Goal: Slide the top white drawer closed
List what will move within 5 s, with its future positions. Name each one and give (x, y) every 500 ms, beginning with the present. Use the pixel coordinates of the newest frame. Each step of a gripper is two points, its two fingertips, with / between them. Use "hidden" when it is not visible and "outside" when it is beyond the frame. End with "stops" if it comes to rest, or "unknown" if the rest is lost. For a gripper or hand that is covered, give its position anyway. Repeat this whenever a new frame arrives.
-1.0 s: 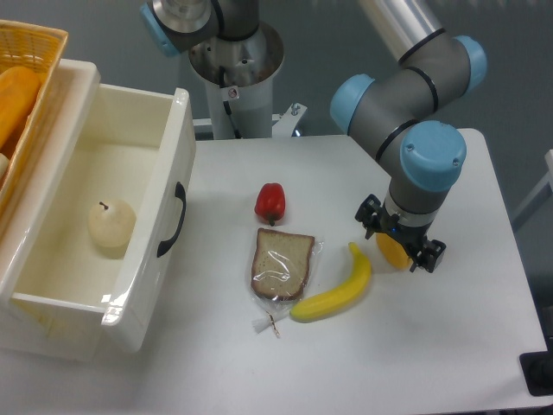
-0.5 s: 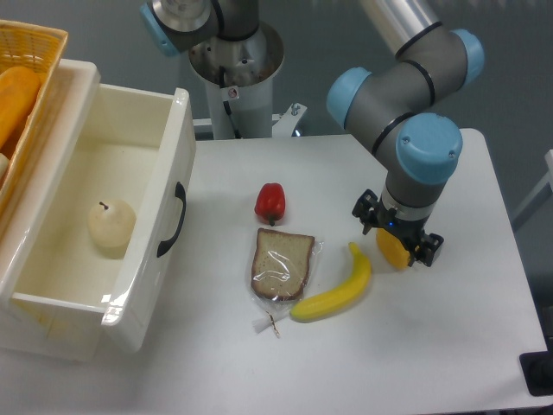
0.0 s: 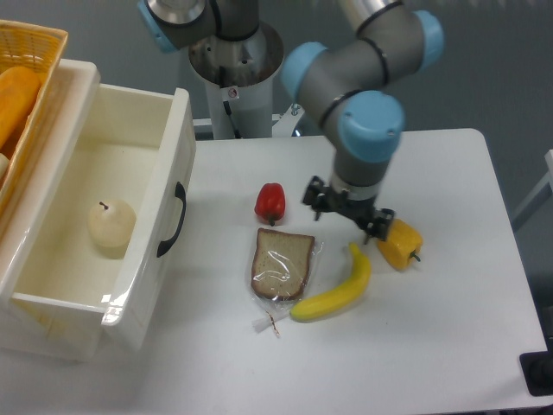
top white drawer: (108, 210) (108, 210) (108, 210) (108, 210) (107, 210) (91, 207) (69, 203) (52, 200) (43, 198) (34, 197) (27, 195)
pale pear: (111, 225) (111, 225) (111, 225) (111, 225) (111, 225) (94, 221) (69, 218) (50, 216) hidden hidden hidden
white drawer cabinet: (54, 212) (54, 212) (54, 212) (54, 212) (54, 212) (54, 212) (54, 212) (44, 210) (39, 208) stops
yellow wicker basket: (22, 97) (22, 97) (22, 97) (22, 97) (22, 97) (22, 97) (22, 97) (16, 83) (13, 76) stops
orange oblong food item: (14, 101) (14, 101) (14, 101) (14, 101) (14, 101) (14, 101) (14, 101) (8, 92) (5, 88) stops
gripper: (369, 234)/(324, 213) (306, 253)/(260, 237) (259, 245)/(248, 241) (219, 229)/(219, 229) (190, 227)/(190, 227) (168, 219)/(168, 219) (132, 210)/(132, 210) (113, 208)/(113, 208) (102, 204)/(102, 204) (82, 201)/(82, 201) (70, 197)/(70, 197)

